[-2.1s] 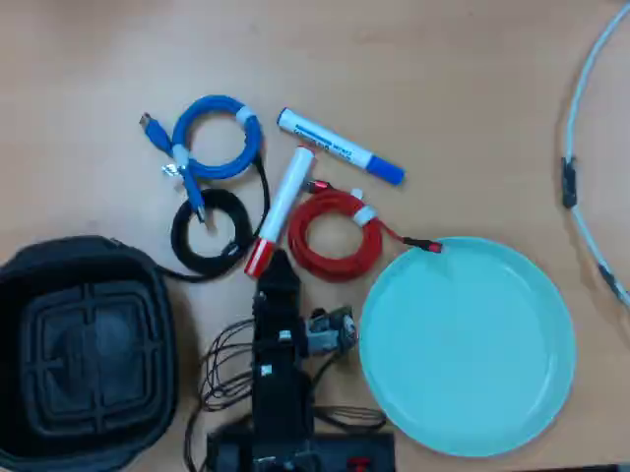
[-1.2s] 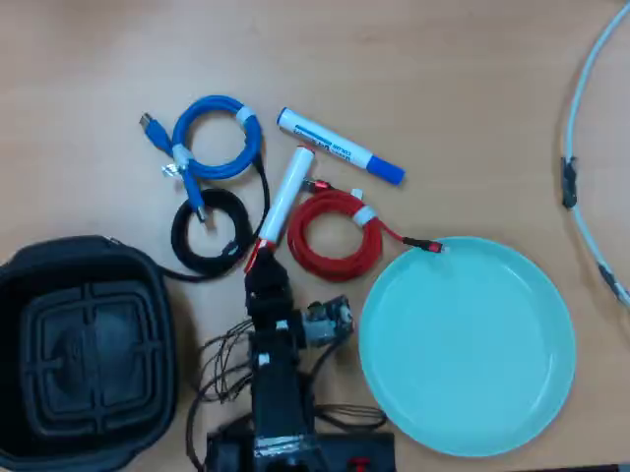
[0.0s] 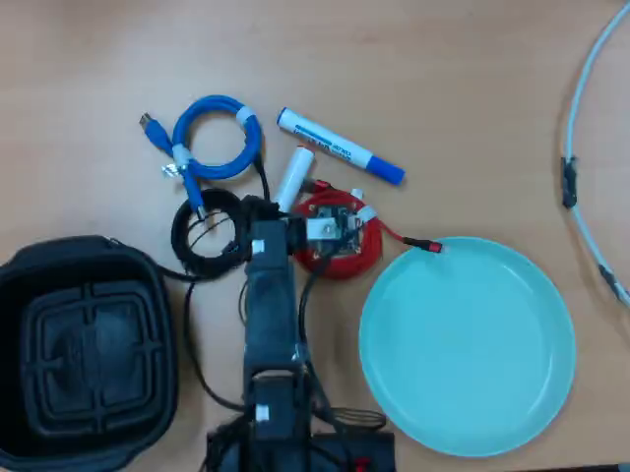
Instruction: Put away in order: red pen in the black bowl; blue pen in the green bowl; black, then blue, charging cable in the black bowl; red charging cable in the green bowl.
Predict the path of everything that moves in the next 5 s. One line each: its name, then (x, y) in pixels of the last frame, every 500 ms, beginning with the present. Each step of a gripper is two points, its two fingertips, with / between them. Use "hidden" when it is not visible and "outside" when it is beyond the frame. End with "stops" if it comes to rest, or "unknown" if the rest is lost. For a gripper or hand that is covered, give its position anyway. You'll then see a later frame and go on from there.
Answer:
red-capped white pen: (280, 211) (280, 211) (276, 209) (272, 207) (268, 205) (239, 204) (164, 267) (100, 322) (75, 351) (81, 359) (96, 357)
black robot gripper: (266, 201)/(269, 237) (271, 196)/(273, 234) (266, 199)/(268, 230) (262, 202)/(263, 226) (257, 205)/(259, 222) (222, 211)/(227, 229) (148, 273)/(160, 287) (81, 331)/(98, 340) (54, 365)/(73, 369) (43, 373)/(74, 377) (30, 372)/(79, 379)

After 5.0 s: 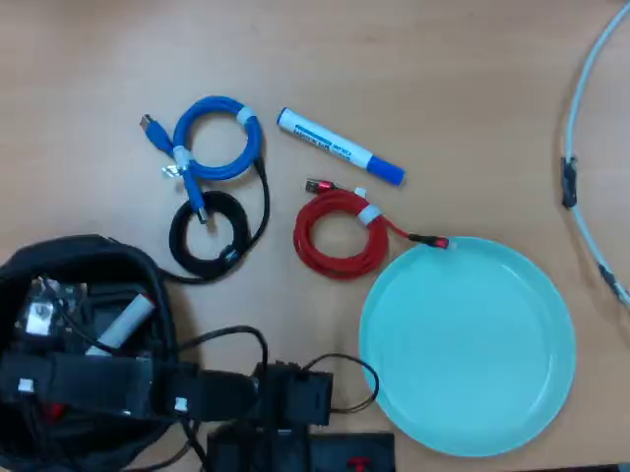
blue-capped white pen: (341, 147) (341, 147) (341, 147) (341, 147) (341, 147) (341, 147) (341, 147) (340, 150) (334, 163) (323, 167) (316, 171)
black robot gripper: (30, 372)/(79, 379) (71, 210)/(106, 243) (233, 124)/(241, 168) (311, 121)/(306, 171) (319, 109)/(313, 164) (321, 112)/(315, 166) (323, 110)/(317, 165) (323, 124)/(318, 165) (318, 150)/(316, 169) (306, 153)/(305, 172) (298, 153)/(297, 175)

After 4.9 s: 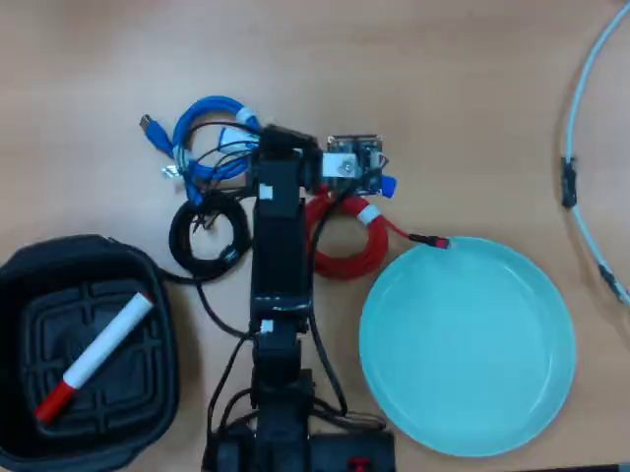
blue-capped white pen: (308, 162) (362, 226) (427, 299) (452, 323) (455, 333) (465, 344) (460, 344) (456, 344) (455, 344) (444, 344) (461, 344)
black robot gripper: (289, 146)/(289, 167) (352, 207)/(345, 226) (428, 279)/(414, 291) (466, 298)/(439, 312) (475, 294)/(433, 316) (444, 272)/(408, 299) (364, 222)/(345, 258) (284, 172)/(282, 217) (222, 199)/(233, 239) (181, 235)/(201, 267) (171, 234)/(192, 265)

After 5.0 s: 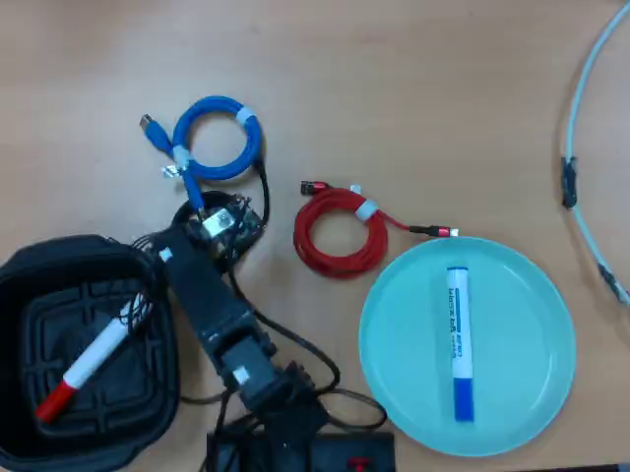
coiled black cable: (209, 232) (209, 232) (210, 231) (215, 234) (227, 241) (224, 246) (174, 275) (132, 315) (119, 337) (112, 349) (101, 359)
coiled blue cable: (207, 147) (207, 147) (208, 147) (211, 149) (220, 149) (225, 150) stops
black robot gripper: (171, 234)/(192, 265) (175, 239)/(190, 261) (178, 245)/(187, 258) (185, 244)/(192, 257) (200, 246)/(206, 259) (199, 243)/(205, 257) (154, 268)/(162, 279) (114, 304)/(125, 313) (99, 323)/(111, 329) (89, 334)/(102, 339) (76, 344)/(89, 348)

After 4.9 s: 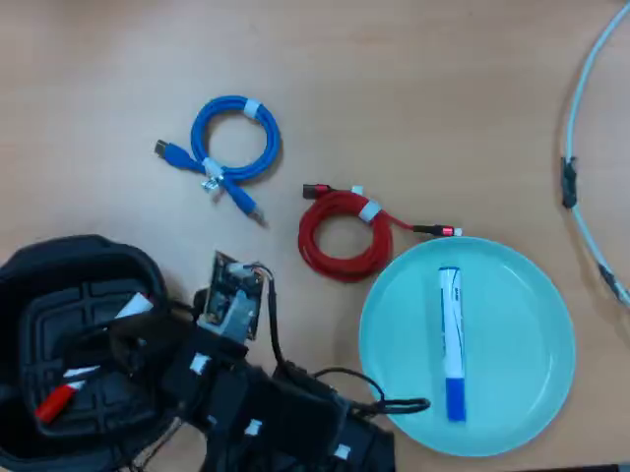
red-capped white pen: (94, 357) (94, 357) (94, 357) (89, 357) (83, 358) (79, 365) (86, 369) (94, 374) stops
coiled black cable: (106, 359) (79, 360) (75, 349) (88, 342) (100, 335) (103, 335) stops
coiled blue cable: (225, 150) (225, 150) (225, 150) (225, 150) (225, 150) (225, 150) (225, 150) (225, 150) (225, 150) (218, 158) (211, 168)
black robot gripper: (82, 343)/(94, 347) (54, 348)/(67, 352) (53, 357)/(67, 360) (50, 358)/(78, 363) (47, 359)/(89, 367) (46, 373)/(89, 378) (106, 278)/(137, 297) (166, 183)/(185, 217) (191, 149)/(203, 185) (191, 163)/(199, 185) (188, 172)/(194, 187)

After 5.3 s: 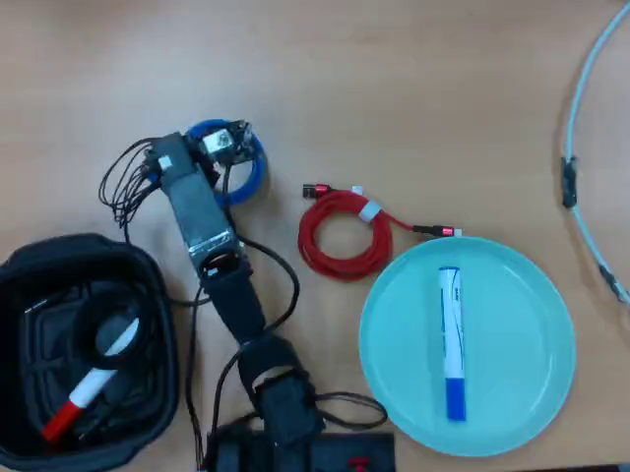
coiled blue cable: (209, 173) (201, 163) (139, 197) (34, 267) (24, 286) (20, 301) (22, 304) (32, 307) stops
black robot gripper: (186, 174)/(192, 189) (177, 171)/(184, 187) (123, 216)/(134, 230) (33, 301)/(48, 308) (23, 318)/(40, 324) (20, 331)/(37, 335) (12, 329)/(44, 336) (5, 326)/(49, 337) (9, 297)/(54, 316) (184, 147)/(198, 187) (270, 155)/(272, 200)

